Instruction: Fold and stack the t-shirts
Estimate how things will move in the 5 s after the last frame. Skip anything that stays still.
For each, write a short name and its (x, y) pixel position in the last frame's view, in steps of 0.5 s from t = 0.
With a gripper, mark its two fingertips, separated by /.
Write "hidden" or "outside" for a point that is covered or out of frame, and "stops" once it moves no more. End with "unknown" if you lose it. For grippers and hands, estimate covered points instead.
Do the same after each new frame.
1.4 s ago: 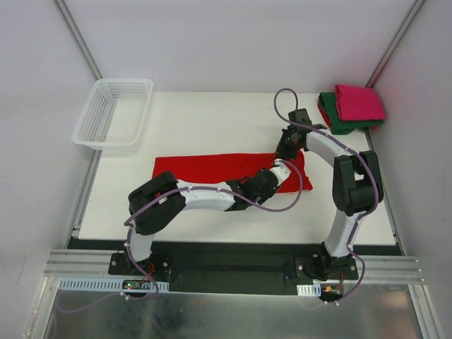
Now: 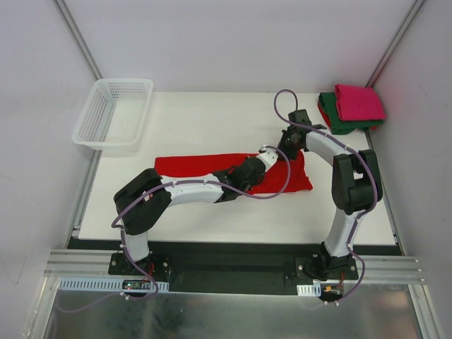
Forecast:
robot's left gripper: (250, 173)/(250, 173) (244, 171)/(244, 171) (248, 167)/(248, 167) (245, 161)/(245, 161) (231, 156)/(249, 170) (221, 155)/(241, 169) (215, 164)/(236, 175) (214, 165)/(235, 175) (212, 167)/(234, 177) (211, 166)/(233, 176) (222, 169)/(243, 180)
robot's right gripper: (275, 160)/(275, 160) (275, 156)/(275, 156) (286, 145)/(286, 145) (287, 149)/(287, 149) (285, 151)/(288, 153) (293, 146)/(295, 146) (283, 160)/(283, 160) (274, 164)/(274, 164) (272, 157)/(272, 157) (271, 149)/(271, 149) (286, 156)/(288, 157)

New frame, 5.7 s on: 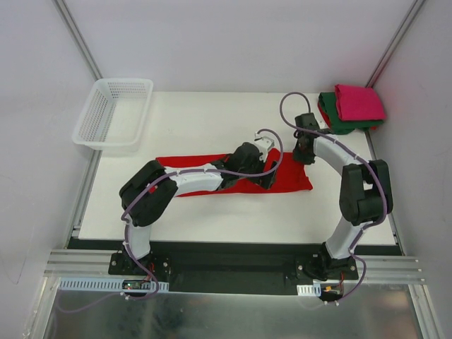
robot's left gripper: (257, 169)/(276, 180) (256, 175)/(274, 186) (251, 179)/(269, 190) (245, 154)/(265, 167) (221, 163)/(241, 172) (210, 186)/(229, 191) (214, 193)/(216, 193) (213, 185)/(213, 185) (209, 178)/(209, 178) (207, 159)/(207, 159) (214, 140)/(215, 140)
robot's right gripper: (298, 161)/(302, 163) (295, 159)/(299, 160) (302, 159)/(305, 161) (299, 145)/(304, 147) (288, 166)/(292, 167) (282, 168)/(286, 169) (281, 168)/(285, 169) (280, 170)/(284, 170) (278, 172)/(282, 173) (268, 185)/(272, 185) (247, 204)/(250, 203)

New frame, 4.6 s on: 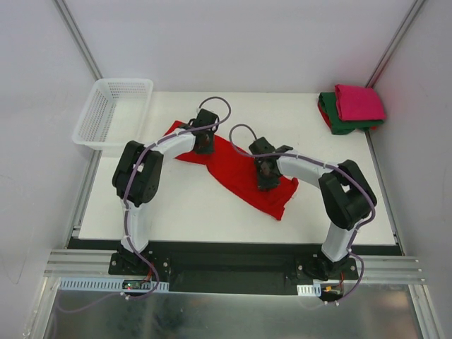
red t-shirt: (233, 168) (220, 176) (220, 177) (220, 177) (220, 177) (214, 171) (209, 166) (207, 164) stops
robot's left gripper: (208, 153)/(208, 153) (217, 139)/(217, 139) (216, 139)/(216, 139) (251, 168)/(251, 168) (239, 189)/(239, 189) (232, 187)/(232, 187) (220, 177)/(220, 177) (219, 176)/(219, 176) stops
robot's right gripper: (262, 190)/(266, 190) (242, 209)/(246, 208) (256, 187)/(262, 186) (281, 198)/(288, 199) (289, 194)/(300, 196) (290, 196)/(301, 197) (280, 205)/(290, 208) (278, 193)/(283, 199) (269, 188)/(273, 194) (260, 182)/(265, 187) (252, 181)/(257, 184)

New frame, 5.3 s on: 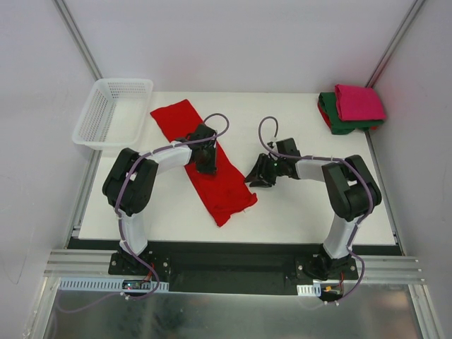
robot's right gripper: (245, 181)/(250, 185) (241, 188)/(246, 191) (244, 196)/(248, 198) (247, 203)/(251, 205) (251, 209)/(255, 211) (260, 214)/(265, 216) (261, 200)/(266, 203) (250, 186)/(255, 189) (243, 190)/(247, 193) (243, 200)/(247, 203) (244, 203)/(248, 206)

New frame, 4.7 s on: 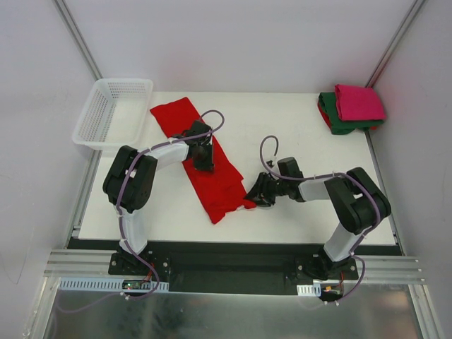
robot's left gripper: (213, 171)/(213, 171) (213, 171)/(213, 171) (213, 171)/(213, 171) (213, 171)/(213, 171) (212, 170)/(212, 170) (212, 170)/(212, 170) (212, 170)/(212, 170) (212, 170)/(212, 170) (213, 171)/(213, 171) (214, 160)/(214, 160) (200, 154)/(200, 154)
robot's right gripper: (243, 200)/(247, 204) (245, 204)/(248, 207) (245, 206)/(249, 209) (247, 209)/(247, 210) (248, 209)/(249, 209) (256, 215)/(259, 217) (260, 206)/(260, 206) (237, 197)/(237, 197) (231, 211)/(231, 211) (236, 210)/(236, 210) (225, 192)/(225, 192)

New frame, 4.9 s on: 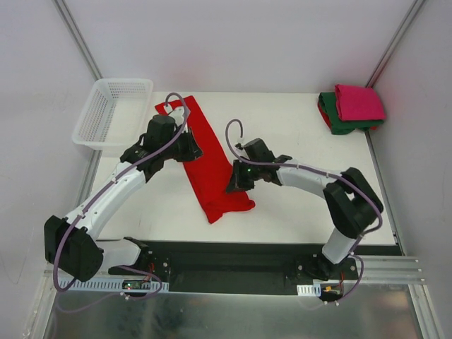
red t-shirt: (203, 159) (203, 159) (203, 159) (209, 158) (223, 154) (233, 146) (237, 142) (238, 142) (238, 142) (239, 142) (236, 148)
robot's left gripper: (202, 152)/(203, 152) (192, 157)/(193, 157) (191, 157)/(192, 157) (189, 158)/(190, 157) (187, 157)/(188, 156) (189, 156)/(190, 156) (204, 132)/(204, 132) (204, 119)/(204, 119) (199, 125)/(199, 125) (200, 133)/(200, 133) (202, 148)/(202, 148)
robot's right gripper: (226, 192)/(226, 192) (220, 188)/(220, 188) (215, 183)/(215, 183) (226, 186)/(226, 186) (255, 176)/(255, 176) (272, 159)/(272, 159) (271, 152)/(271, 152) (270, 153)/(270, 153) (270, 153)/(270, 153) (270, 153)/(270, 153) (269, 149)/(269, 149)

